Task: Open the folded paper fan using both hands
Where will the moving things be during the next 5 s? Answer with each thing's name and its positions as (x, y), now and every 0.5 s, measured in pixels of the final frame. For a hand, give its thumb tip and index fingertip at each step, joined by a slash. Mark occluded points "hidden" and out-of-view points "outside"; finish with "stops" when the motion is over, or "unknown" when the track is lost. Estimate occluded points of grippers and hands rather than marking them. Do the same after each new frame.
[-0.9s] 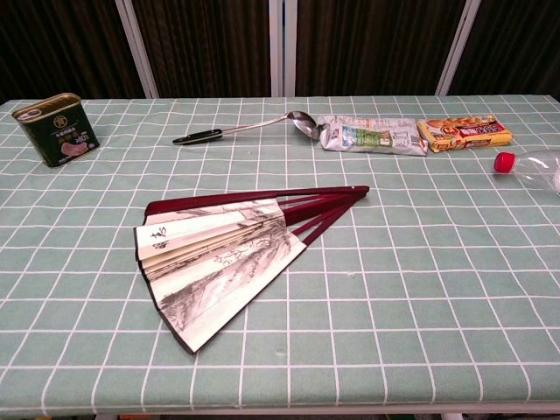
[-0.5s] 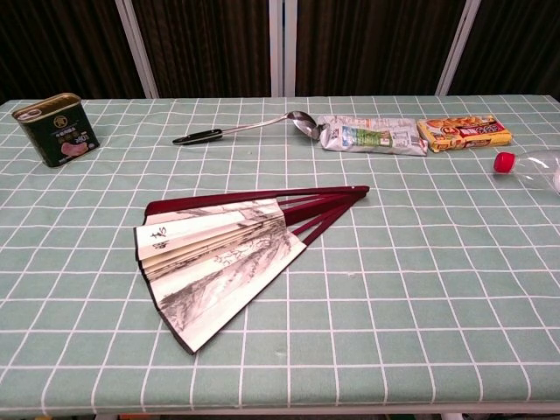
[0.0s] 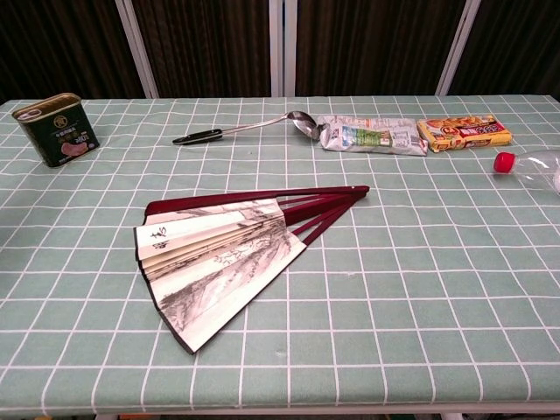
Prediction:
paper folding fan with dark red ribs: (231, 251) (231, 251) (231, 251) (231, 251) (233, 253) (226, 251) (171, 177) (166, 82) (186, 86) (192, 82) (218, 77)
left robot hand: outside (143, 134)/(174, 86) (215, 175)/(236, 147) (231, 203)/(250, 181) (250, 211)/(264, 191) (247, 206)/(254, 186) (214, 125)/(213, 102) outside outside outside outside
right robot hand: outside outside outside outside outside outside outside (530, 163)/(478, 101) (381, 146)/(337, 102) (308, 129)/(297, 91) (367, 63)/(353, 40)

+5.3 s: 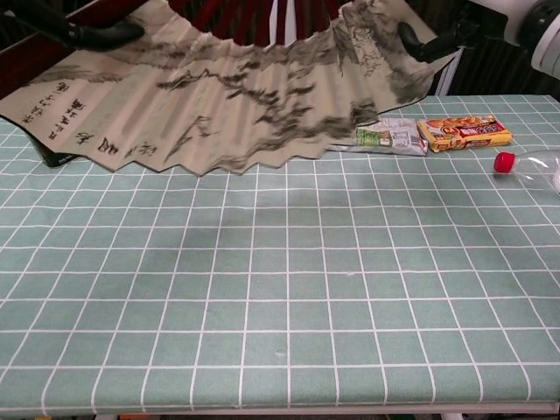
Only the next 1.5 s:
paper folding fan with dark red ribs: (235, 73) (258, 102) (268, 96) (278, 135)
left robot hand: (143, 31)/(136, 3) (150, 102)/(146, 66) (147, 106)/(145, 75) (147, 175)/(189, 120)
right robot hand: (402, 24)/(387, 9) (448, 24)/(439, 18) (468, 22)/(457, 16) (478, 72)/(451, 47)

